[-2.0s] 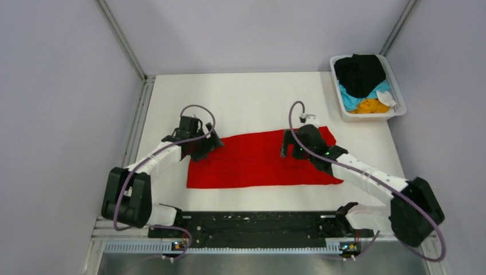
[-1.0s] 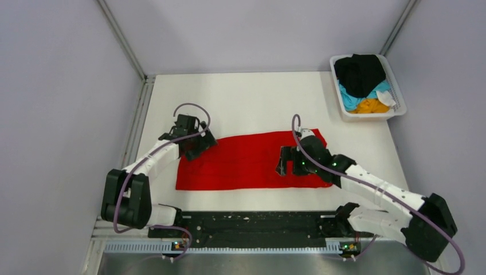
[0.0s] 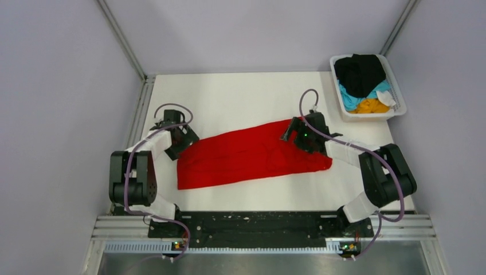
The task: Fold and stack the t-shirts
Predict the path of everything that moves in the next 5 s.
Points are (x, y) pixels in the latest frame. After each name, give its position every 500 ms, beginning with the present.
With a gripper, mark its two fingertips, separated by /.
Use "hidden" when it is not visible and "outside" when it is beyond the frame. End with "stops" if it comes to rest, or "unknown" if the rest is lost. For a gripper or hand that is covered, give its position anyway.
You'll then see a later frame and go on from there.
red t-shirt: (254, 154) (259, 146) (259, 141) (261, 136) (270, 129) (270, 129) (270, 129) (270, 129) (270, 137) (270, 138) (271, 127)
robot's left gripper: (180, 155)/(196, 143) (191, 148)/(207, 136) (212, 147)/(230, 141) (232, 165)/(251, 161) (250, 173)/(270, 171) (232, 175)/(250, 176) (236, 178)/(241, 178) (240, 177)/(240, 177) (237, 189)/(237, 189) (239, 190)/(239, 190) (241, 145)/(241, 145)
robot's right gripper: (283, 138)/(299, 146) (285, 121)/(301, 128) (285, 121)/(302, 126) (272, 99)/(288, 102) (261, 87)/(274, 88) (274, 108)/(295, 107) (275, 179)/(293, 175) (277, 186)/(286, 185) (288, 197)/(288, 197) (287, 197)/(287, 197) (288, 159)/(288, 159)

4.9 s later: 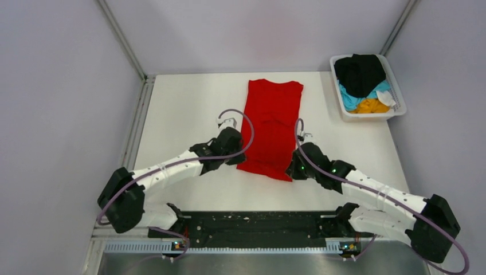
red t-shirt: (271, 128) (270, 122) (270, 119) (270, 118) (270, 118) (271, 118) (271, 127) (270, 150) (270, 137) (270, 130) (270, 127)
robot's left gripper: (244, 156)/(244, 156) (247, 123)/(247, 123) (249, 114)/(249, 114) (227, 114)/(246, 111) (231, 145)/(243, 142) (244, 145)/(244, 145) (242, 159)/(242, 159) (240, 188)/(240, 188) (245, 156)/(245, 156) (242, 118)/(242, 118) (245, 102)/(245, 102)
robot's right gripper: (287, 171)/(287, 171) (292, 136)/(292, 136) (293, 126)/(293, 126) (287, 115)/(305, 120) (283, 149)/(296, 153) (287, 153)/(291, 154) (290, 165)/(290, 165) (294, 191)/(294, 191) (294, 160)/(294, 160) (302, 128)/(302, 128) (301, 112)/(301, 112)

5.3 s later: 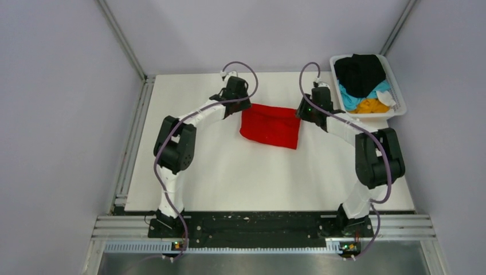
red t-shirt: (270, 126) (270, 126) (270, 125) (270, 125) (270, 125) (270, 125) (239, 119) (202, 109) (180, 104) (174, 103) (174, 103)
robot's left gripper: (239, 106)/(248, 103) (244, 112)/(261, 107) (247, 134)/(263, 131) (246, 134)/(263, 131) (236, 113)/(254, 110) (244, 124)/(250, 123) (231, 119)/(231, 119) (171, 104)/(171, 104) (155, 101)/(156, 101) (148, 93)/(168, 90) (199, 127)/(219, 125)
robot's right gripper: (297, 113)/(303, 114) (286, 107)/(300, 112) (271, 101)/(282, 107) (278, 94)/(291, 100) (299, 109)/(317, 115) (304, 122)/(322, 127) (300, 125)/(317, 128) (295, 128)/(311, 131) (296, 129)/(312, 133) (302, 125)/(320, 131) (315, 134)/(335, 141)

